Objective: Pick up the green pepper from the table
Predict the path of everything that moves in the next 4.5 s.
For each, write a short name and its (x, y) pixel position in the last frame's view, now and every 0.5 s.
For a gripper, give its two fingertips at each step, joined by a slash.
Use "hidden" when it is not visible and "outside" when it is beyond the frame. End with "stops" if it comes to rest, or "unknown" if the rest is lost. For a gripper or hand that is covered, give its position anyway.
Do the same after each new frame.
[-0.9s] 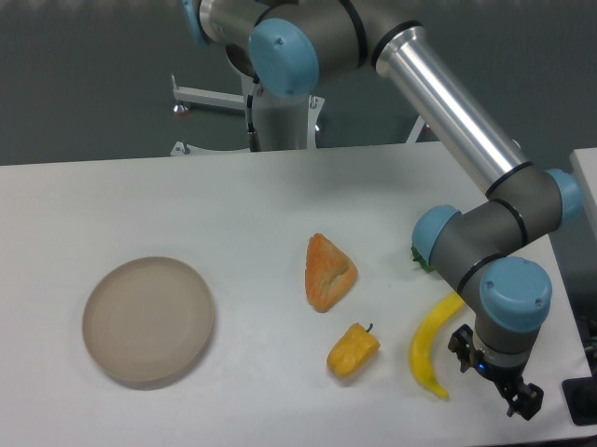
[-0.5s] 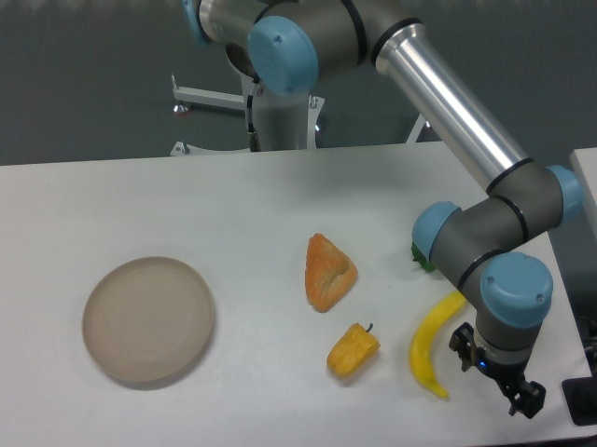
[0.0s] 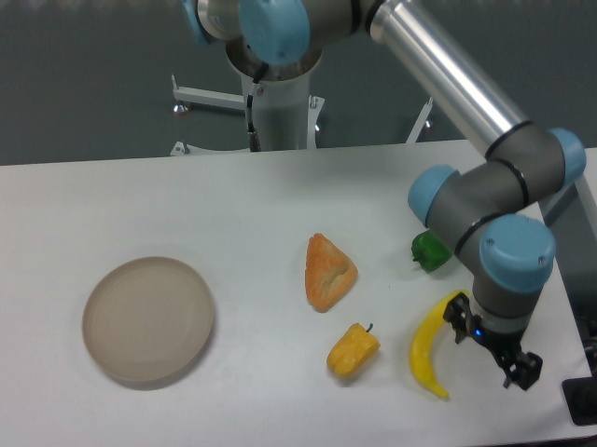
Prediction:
green pepper: (437, 248) (437, 248) (437, 248) (437, 248) (437, 248) (437, 248) (437, 248) (437, 248) (451, 255) (474, 269)
gripper: (508, 384)/(464, 343) (494, 320)/(450, 282) (475, 272)/(439, 234) (473, 259)/(440, 223) (466, 258)/(433, 222) (459, 255)/(427, 220) (453, 260)/(421, 226) (443, 254)/(428, 237) (458, 258)/(443, 242) (491, 279)/(473, 262)

